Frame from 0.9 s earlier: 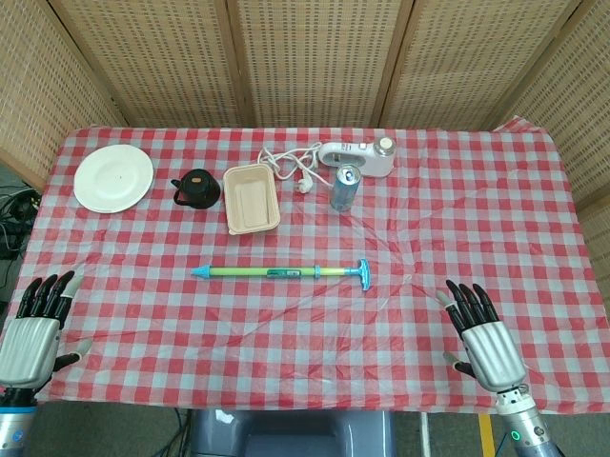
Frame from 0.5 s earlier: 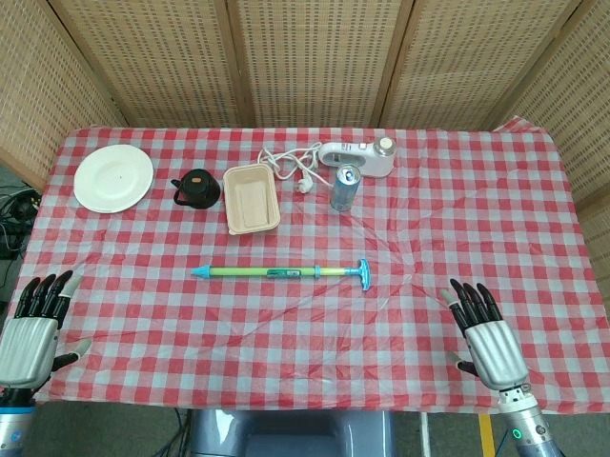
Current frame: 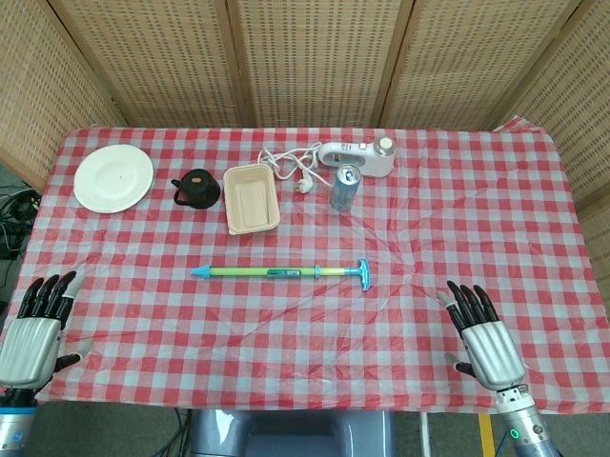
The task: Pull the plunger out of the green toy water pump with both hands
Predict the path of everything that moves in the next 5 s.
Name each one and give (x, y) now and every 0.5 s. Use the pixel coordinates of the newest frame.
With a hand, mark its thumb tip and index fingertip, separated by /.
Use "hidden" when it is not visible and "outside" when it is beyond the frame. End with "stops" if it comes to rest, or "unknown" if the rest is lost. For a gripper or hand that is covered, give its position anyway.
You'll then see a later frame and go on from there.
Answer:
green toy water pump: (281, 272) (281, 272) (281, 272) (281, 272) (281, 272) (281, 272) (283, 274) (277, 275) (268, 270) (260, 265) (254, 264)
left robot hand: (91, 341)/(82, 277) (88, 339)/(77, 274) (89, 331)/(76, 266) (89, 328)/(77, 264) (89, 328)/(79, 263) (90, 326)/(80, 261) (88, 326)/(78, 262) (89, 324)/(79, 260) (98, 304)/(89, 238) (122, 278)/(121, 224) (154, 267)/(159, 230)
right robot hand: (446, 355)/(438, 293) (432, 338)/(424, 278) (383, 317)/(370, 280) (347, 304)/(336, 273) (336, 285)/(328, 260) (341, 283)/(335, 260) (346, 284)/(341, 264) (345, 283)/(340, 264) (342, 278)/(336, 260) (337, 274)/(331, 257) (332, 273)/(326, 256)

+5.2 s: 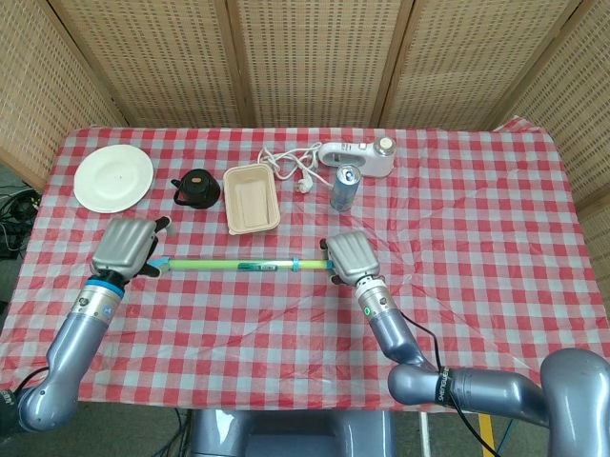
green toy water pump: (253, 265) (249, 266) (248, 268) (248, 265) (249, 263) (248, 259) (248, 255) (250, 253) (259, 269) (269, 284) (269, 283)
left robot hand: (167, 267)/(173, 234) (165, 277)/(174, 248) (170, 277)/(177, 250) (174, 274)/(178, 255) (161, 276)/(164, 256) (137, 276)/(139, 256) (116, 277)/(116, 257) (114, 274)/(114, 256) (122, 278)/(123, 247) (129, 287)/(131, 232) (131, 292)/(132, 230)
right robot hand: (331, 273)/(324, 256) (328, 274)/(321, 257) (327, 275)/(320, 258) (329, 274)/(323, 257) (343, 269)/(336, 252) (367, 262)/(361, 244) (385, 256)/(380, 238) (391, 254)/(387, 237) (396, 264)/(391, 235) (401, 274)/(394, 225) (402, 279)/(396, 225)

